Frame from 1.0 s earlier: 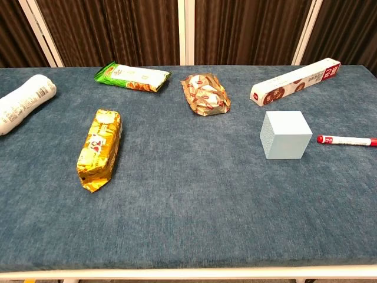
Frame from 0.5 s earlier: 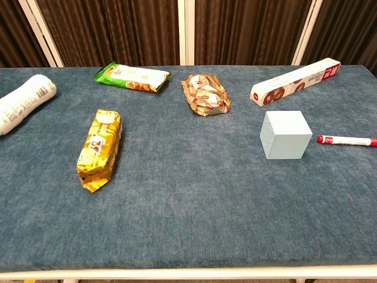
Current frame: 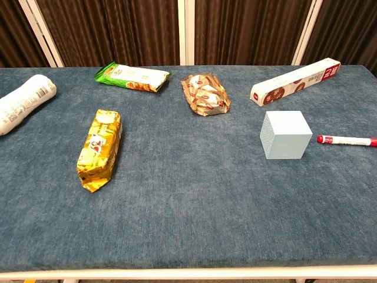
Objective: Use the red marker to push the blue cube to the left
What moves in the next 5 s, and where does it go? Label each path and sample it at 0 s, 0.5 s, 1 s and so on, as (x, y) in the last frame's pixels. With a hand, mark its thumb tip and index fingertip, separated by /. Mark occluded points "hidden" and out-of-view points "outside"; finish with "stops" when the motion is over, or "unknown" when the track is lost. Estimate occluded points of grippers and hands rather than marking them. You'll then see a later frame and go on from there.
red and white marker: (351, 141) (351, 141) (351, 141) (351, 141) (351, 141) (351, 141) (352, 140) (355, 132) (349, 131) (325, 131) (327, 132)
light blue cube: (285, 135) (285, 135) (285, 135) (285, 135) (285, 135) (285, 135) (285, 135) (285, 135) (285, 135) (267, 132) (264, 133)
silver and black robot hand: outside outside (376, 143)/(374, 127) (375, 146)/(367, 131) (368, 147)/(361, 135) (364, 147)/(359, 136) (364, 146)/(361, 136) (366, 138)/(363, 129) (360, 137)/(357, 127) (336, 137)/(333, 127) (339, 138)/(334, 128)

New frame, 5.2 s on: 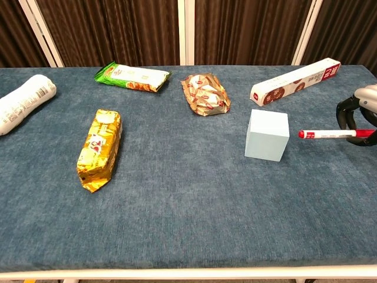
red and white marker: (336, 134) (309, 135) (275, 133) (284, 134) (246, 133) (235, 132) (226, 135) (213, 134) (302, 139) (338, 146) (335, 151)
light blue cube: (267, 135) (257, 134) (225, 134) (221, 134) (195, 135) (182, 136) (176, 136) (151, 139) stops
silver and black robot hand: (348, 139)/(343, 129) (320, 140)/(316, 130) (288, 138)/(284, 127) (298, 139)/(292, 129) (261, 138)/(256, 128) (252, 136)/(246, 126) (242, 139)/(238, 129) (230, 139)/(226, 128) (314, 144)/(309, 133) (349, 152)/(345, 141) (349, 154)/(341, 139)

